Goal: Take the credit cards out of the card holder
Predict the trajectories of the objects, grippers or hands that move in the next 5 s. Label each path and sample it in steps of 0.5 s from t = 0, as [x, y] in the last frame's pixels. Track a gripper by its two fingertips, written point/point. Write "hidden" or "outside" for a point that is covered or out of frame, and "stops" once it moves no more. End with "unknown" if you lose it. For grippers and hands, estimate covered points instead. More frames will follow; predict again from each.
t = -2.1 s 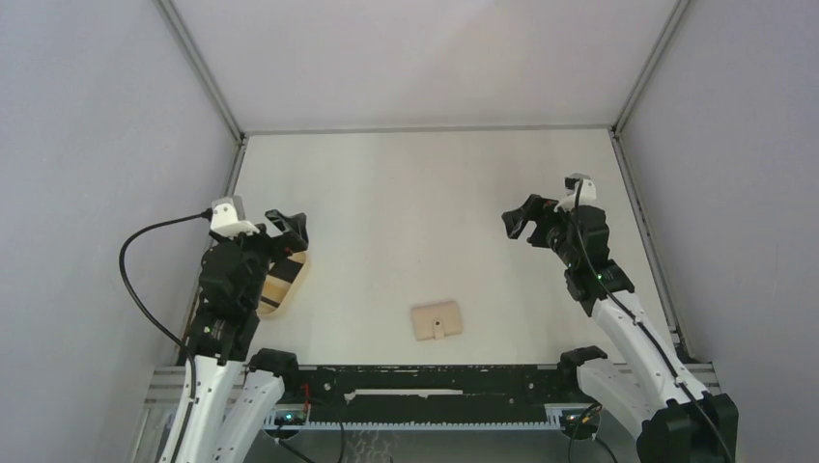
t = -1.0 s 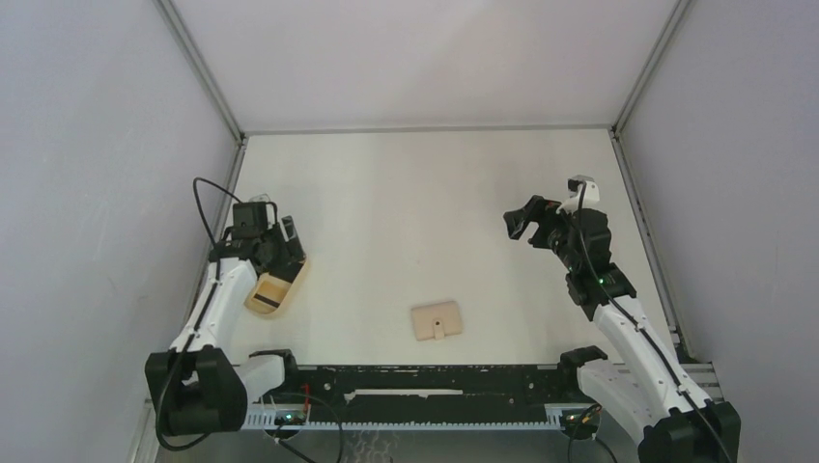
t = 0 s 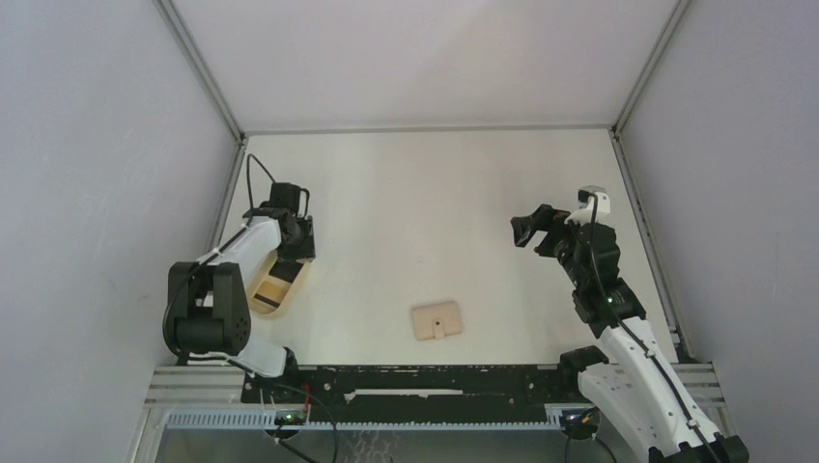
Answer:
oval wooden tray with cards: [278, 284] [279, 282] [284, 273] [293, 259] [297, 253] [297, 254] [296, 254] [296, 254] [296, 254] [297, 253] [305, 252]
robot's left gripper: [296, 261]/[310, 259] [302, 258]/[308, 257] [311, 249]/[313, 248] [333, 224]/[334, 224] [361, 209]/[362, 209] [391, 196]/[392, 196] [385, 202]/[391, 203] [316, 227]/[332, 225] [320, 232]/[334, 230] [327, 235]/[336, 233] [334, 234]/[341, 232]

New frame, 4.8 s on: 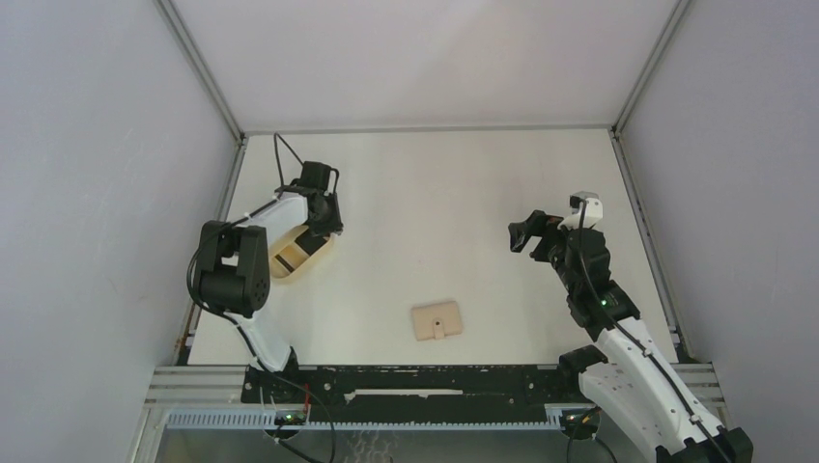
oval wooden tray with cards: [301, 253] [313, 248] [329, 239] stops
beige card holder: [436, 320] [436, 320] [436, 320] [436, 320] [436, 320] [436, 320] [436, 320] [436, 320] [436, 320] [438, 311] [437, 296]
robot's left gripper: [331, 234]/[339, 232] [348, 235]/[355, 233] [376, 216]/[383, 215] [410, 208]/[418, 208] [428, 208]/[442, 207] [407, 188]/[431, 189] [343, 190]/[371, 187] [339, 225]/[365, 223] [308, 231]/[339, 228] [317, 238]/[349, 236] [344, 243]/[375, 246]
robot's right gripper: [512, 225]/[544, 230] [511, 224]/[543, 229] [511, 226]/[544, 230] [511, 226]/[543, 231] [511, 226]/[544, 231] [508, 227]/[541, 231] [456, 270]/[489, 263] [434, 308]/[465, 300] [422, 325]/[452, 313] [423, 314]/[450, 302] [411, 298]/[433, 278]

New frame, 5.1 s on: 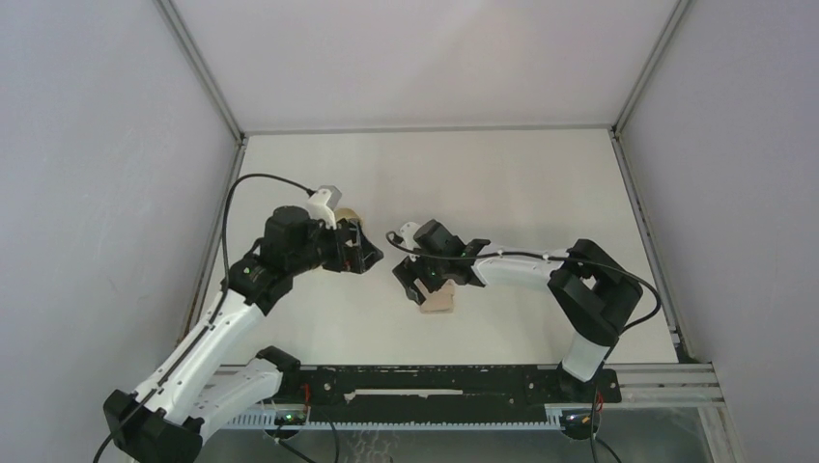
beige card holder: [436, 290] [436, 284] [437, 283] [438, 280] [438, 268] [436, 265] [436, 265] [436, 265] [430, 260] [430, 259] [433, 253]
robot's left gripper: [352, 248]/[381, 253] [371, 262]/[387, 288] [365, 253]/[391, 271] [354, 246]/[386, 248] [369, 250]/[400, 247] [378, 258]/[408, 256] [389, 256]/[418, 253] [399, 255]/[427, 251] [404, 256]/[431, 252] [407, 258]/[430, 253] [426, 253]/[436, 250]
robot's right gripper: [410, 294]/[431, 273] [412, 276]/[434, 253] [422, 290]/[453, 278] [422, 294]/[451, 285] [426, 280]/[455, 270] [429, 258]/[458, 248] [435, 264]/[459, 256] [439, 264]/[451, 261] [445, 260]/[445, 260] [446, 262]/[446, 262] [446, 254]/[446, 254]

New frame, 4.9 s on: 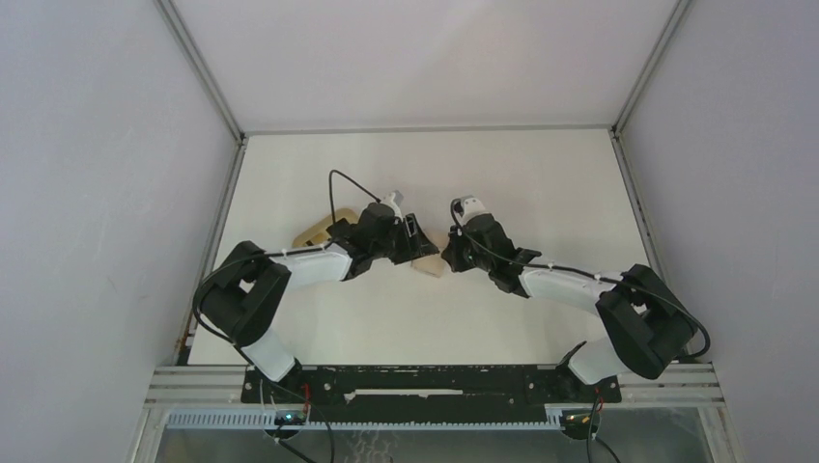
robot's left gripper: [423, 254]/[437, 250] [431, 246]/[431, 246] [421, 245]/[421, 245] [415, 243]/[415, 243] [420, 241]/[420, 241] [421, 241]/[421, 241] [421, 245]/[423, 244] [422, 254]/[428, 251] [424, 269]/[433, 264] [423, 274]/[439, 266] [430, 273]/[447, 267]
robot's right gripper: [445, 254]/[445, 254] [452, 249]/[452, 249] [463, 243]/[475, 242] [439, 246]/[461, 241] [445, 245]/[461, 246] [446, 243]/[449, 243] [451, 244]/[451, 244] [455, 254]/[455, 254] stops

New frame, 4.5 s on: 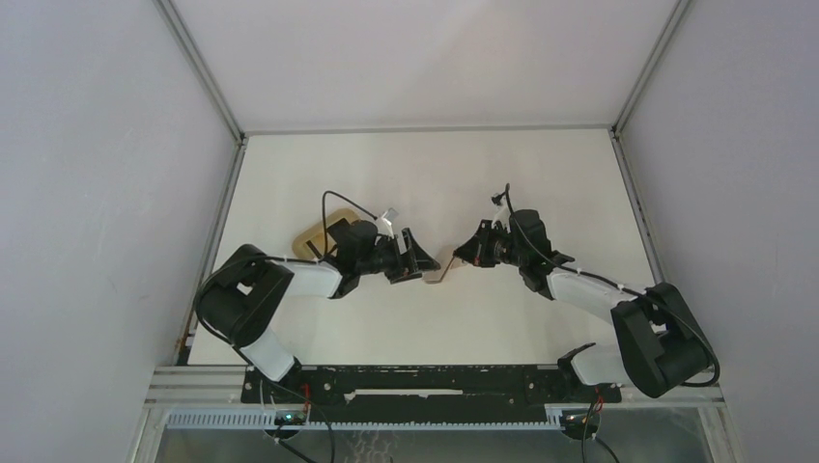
robot's left gripper: [423, 274]/[440, 266] [430, 274]/[446, 268] [429, 277]/[445, 271] [429, 275]/[443, 271] [426, 270]/[432, 268] [427, 273]/[427, 273] [422, 283]/[426, 282] [424, 278]/[429, 276] [425, 279]/[433, 275] [433, 270]/[439, 266] [427, 275]/[433, 273]
robot's right gripper: [456, 252]/[456, 252] [457, 253]/[457, 253] [457, 250]/[457, 250] [458, 250]/[458, 250] [463, 252]/[463, 252] [478, 244]/[478, 244] stops

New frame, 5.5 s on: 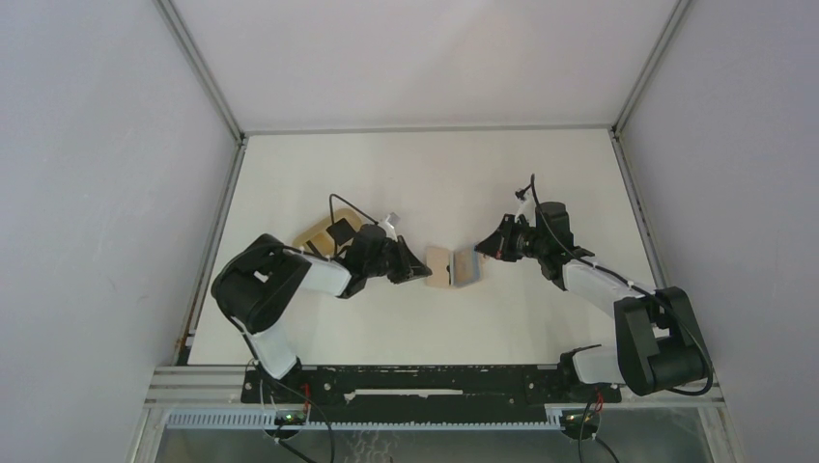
robot's right gripper: [477, 247]/[477, 247] [462, 249]/[462, 249] [468, 251]/[468, 251] [463, 251]/[463, 251] [460, 247]/[460, 247] [456, 243]/[456, 243] [478, 254]/[488, 261] [450, 253]/[472, 250] [434, 262]/[449, 267] stops

